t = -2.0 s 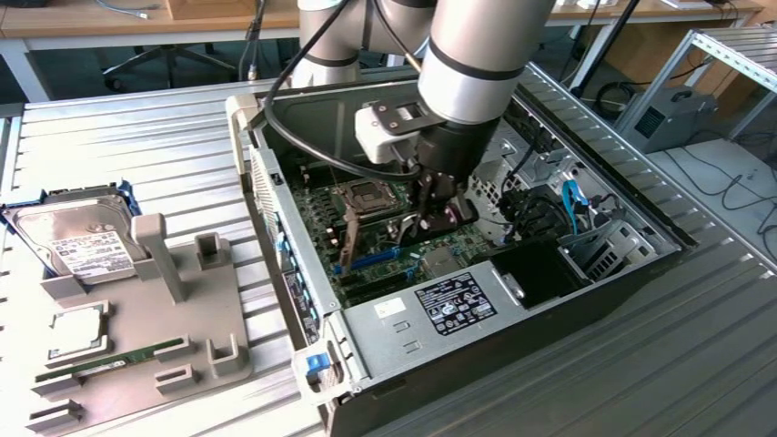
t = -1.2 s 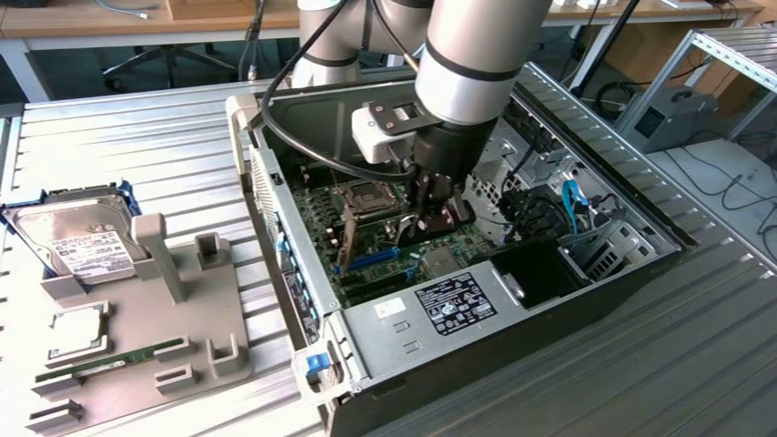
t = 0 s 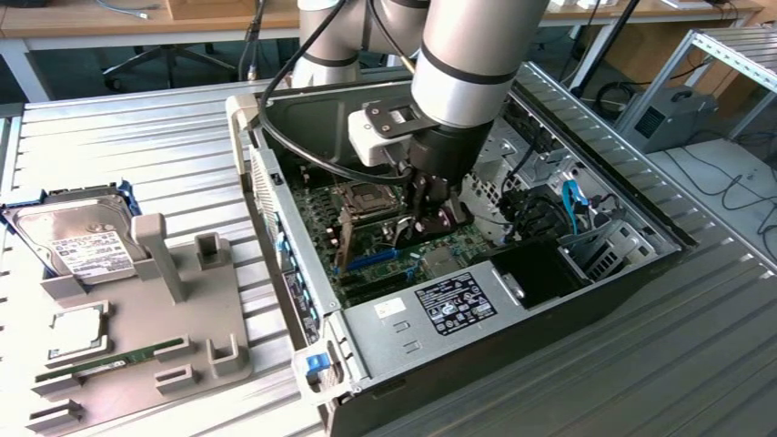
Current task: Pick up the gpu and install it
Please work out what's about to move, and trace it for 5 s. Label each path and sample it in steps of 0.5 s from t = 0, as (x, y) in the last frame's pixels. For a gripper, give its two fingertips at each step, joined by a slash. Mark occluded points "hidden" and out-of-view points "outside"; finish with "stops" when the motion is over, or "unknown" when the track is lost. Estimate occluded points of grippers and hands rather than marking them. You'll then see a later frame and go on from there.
graphics card with metal bracket: (401, 228) (399, 229) (398, 230) (396, 231) (395, 232) (392, 233) (389, 236) (384, 235) (377, 231) (369, 227) (366, 229)
gripper: (410, 222)/(416, 232) (409, 222)/(415, 233) (408, 223)/(414, 234) (407, 224)/(413, 235) (406, 225)/(412, 236) (404, 226)/(411, 237) (402, 228)/(408, 238) (398, 231)/(404, 242) (388, 225)/(393, 235) (380, 220)/(385, 230) (374, 221)/(379, 231)

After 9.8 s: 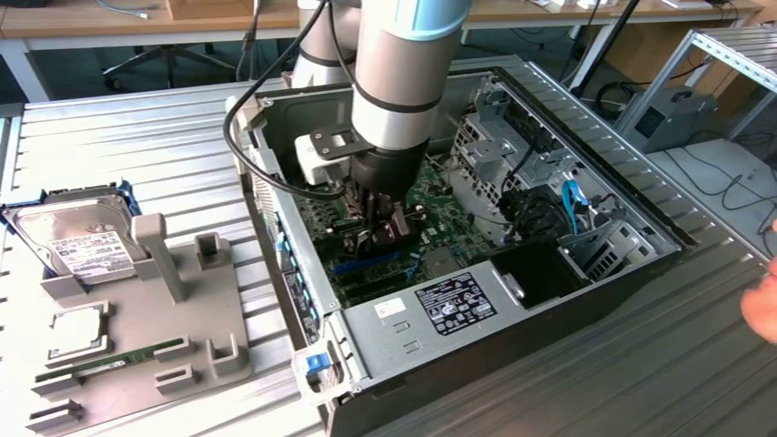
gripper: (371, 234)/(376, 244) (371, 235)/(375, 245) (371, 236)/(375, 246) (370, 237)/(375, 247) (370, 239)/(375, 248) (370, 239)/(375, 248) (369, 236)/(376, 251) (367, 231)/(378, 253) (369, 218)/(381, 240) (371, 212)/(383, 233) (386, 217)/(390, 224)

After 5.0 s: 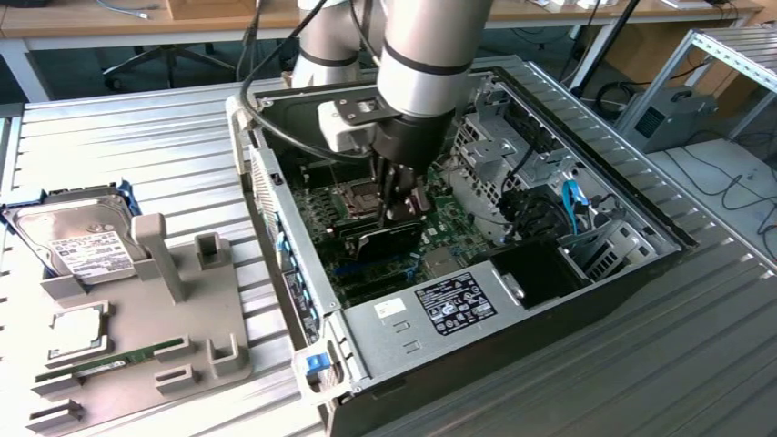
gripper: (386, 217)/(390, 224) (400, 217)/(400, 217) (400, 217)/(400, 217) (400, 217)/(400, 217) (394, 219)/(394, 220) (383, 224)/(383, 224) (373, 228)/(373, 229) (364, 233)/(364, 233) stops

